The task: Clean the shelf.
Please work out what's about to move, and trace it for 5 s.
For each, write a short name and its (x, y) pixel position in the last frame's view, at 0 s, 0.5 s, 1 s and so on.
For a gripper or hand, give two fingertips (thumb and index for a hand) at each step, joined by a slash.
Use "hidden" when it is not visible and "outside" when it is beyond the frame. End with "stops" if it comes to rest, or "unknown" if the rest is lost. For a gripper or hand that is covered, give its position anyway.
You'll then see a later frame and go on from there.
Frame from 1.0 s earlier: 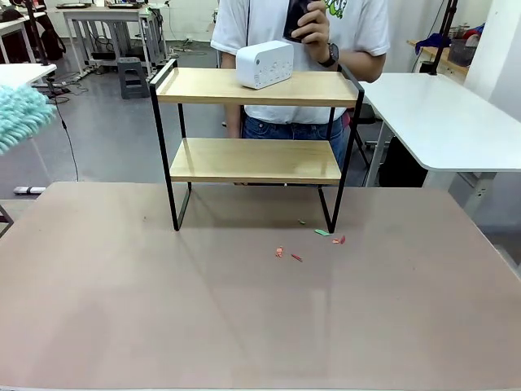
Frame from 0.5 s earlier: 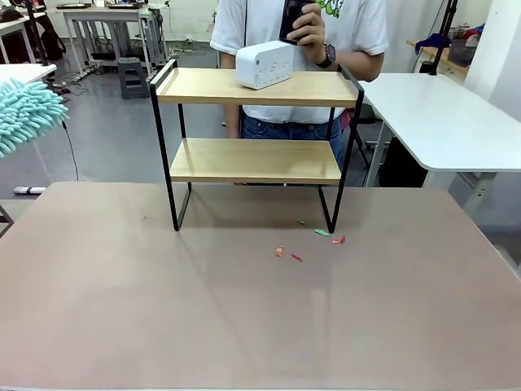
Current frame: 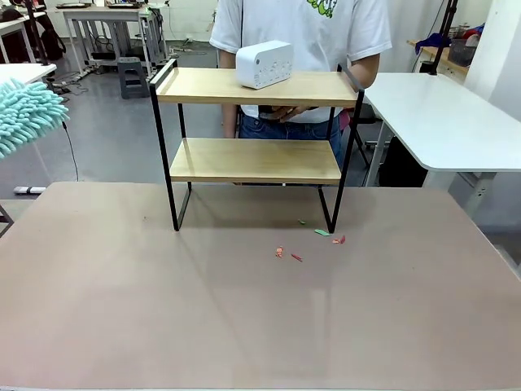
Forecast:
black cylindrical cup: (274, 93) (264, 122) (258, 134) hidden (258, 134) stops
teal microfiber duster: (27, 115) (32, 113) (86, 94) (159, 130) (228, 198) (256, 187) (248, 184) (243, 184) (244, 185) (246, 186) (316, 134)
hand on the left: (242, 173)/(239, 184) (241, 173)/(237, 184) (240, 172)/(236, 183) outside outside outside outside outside outside outside (224, 172)/(221, 184)
hand on the right: (281, 90)/(267, 99) (276, 106)/(268, 121) (274, 114)/(267, 131) outside outside outside outside outside outside outside outside
robot's left gripper: outside outside outside outside outside (71, 203)/(80, 206) (81, 197)/(88, 200) (80, 198)/(87, 201) (81, 197)/(88, 200) (60, 179)/(100, 201) outside/(20, 108)
robot's right gripper: outside outside outside (452, 73)/(456, 25) (403, 103)/(406, 52) (323, 178)/(318, 129) (353, 208)/(362, 157) (353, 200)/(358, 175) (352, 204)/(357, 183) (357, 197)/(359, 187) (404, 156)/(408, 145)

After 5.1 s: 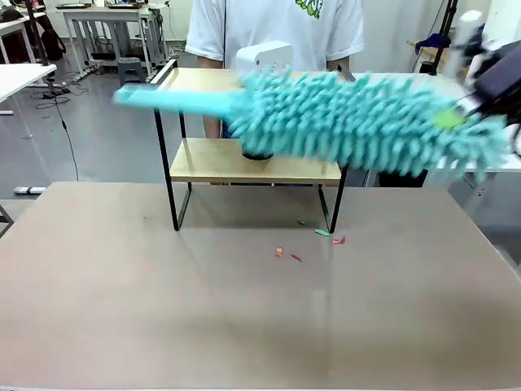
teal microfiber duster: (334, 121) (500, 15) (504, 135) (501, 110) (501, 106) (499, 107) (467, 82) (402, 42) (343, 36) (314, 33) (303, 31)
hand on the left: (224, 172)/(221, 184) (231, 173)/(228, 185) (237, 173)/(234, 185) (240, 173)/(237, 185) (244, 173)/(241, 185) (249, 173)/(246, 185) (252, 173)/(249, 185) (243, 172)/(240, 184) (223, 171)/(220, 183) (214, 171)/(212, 183) (213, 172)/(212, 184)
hand on the right: outside (328, 172)/(331, 184) (338, 169)/(338, 183) (428, 127)/(412, 140) (492, 83)/(457, 95) (488, 87)/(458, 91) (446, 88)/(423, 93) (372, 84)/(360, 92) (326, 73)/(316, 83) (303, 67)/(294, 77) (296, 64)/(287, 75)
robot's left gripper: outside outside/(1, 126) outside outside outside outside outside outside (102, 147)/(117, 197) (94, 142)/(111, 192) (94, 141)/(110, 191)
robot's right gripper: (429, 138)/(434, 126) outside outside outside outside outside outside (491, 166)/(505, 113) (413, 181)/(423, 128) stops

